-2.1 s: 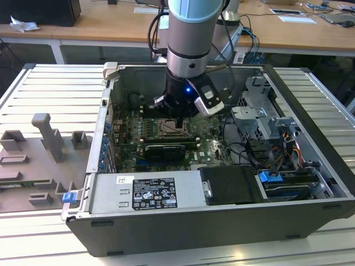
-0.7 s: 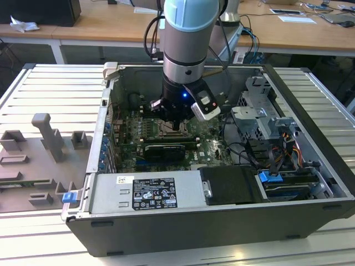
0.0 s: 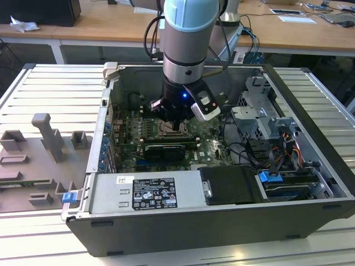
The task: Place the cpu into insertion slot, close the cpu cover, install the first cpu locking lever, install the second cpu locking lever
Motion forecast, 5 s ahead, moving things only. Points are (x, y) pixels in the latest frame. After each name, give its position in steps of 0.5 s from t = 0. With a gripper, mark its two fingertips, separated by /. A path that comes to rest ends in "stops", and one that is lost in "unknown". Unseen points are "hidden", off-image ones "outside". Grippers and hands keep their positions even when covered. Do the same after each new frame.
gripper: (176, 130)/(176, 130) (175, 130)/(175, 130) (175, 130)/(174, 130) (174, 130)/(174, 130) (171, 130)/(171, 130) (168, 134)/(168, 134) (165, 134)/(165, 134) (164, 135)/(164, 135) stops

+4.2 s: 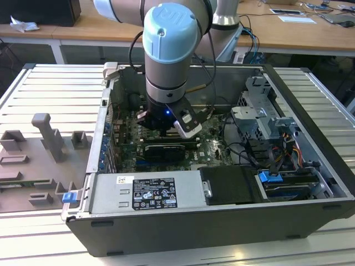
gripper: (163, 135)/(163, 135) (163, 135)/(163, 135) (161, 135)/(161, 135) (161, 135)/(160, 135) (160, 135)/(160, 135) (159, 136)/(159, 136) (159, 136)/(159, 136) (159, 135)/(159, 135) (159, 130)/(159, 130) (159, 128)/(159, 128) (159, 126)/(159, 126)

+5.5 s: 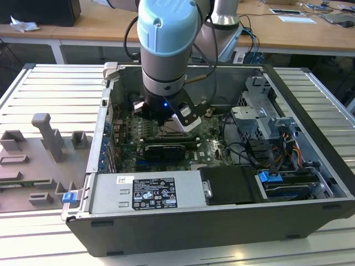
gripper: (161, 125)/(161, 125) (162, 123)/(162, 123) (162, 121)/(162, 121) (168, 120)/(167, 121) (169, 124)/(168, 124) (169, 126)/(168, 126) (172, 126)/(172, 126) (172, 128)/(172, 128) (170, 130)/(169, 130) (167, 133)/(166, 133) (164, 134)/(164, 134)

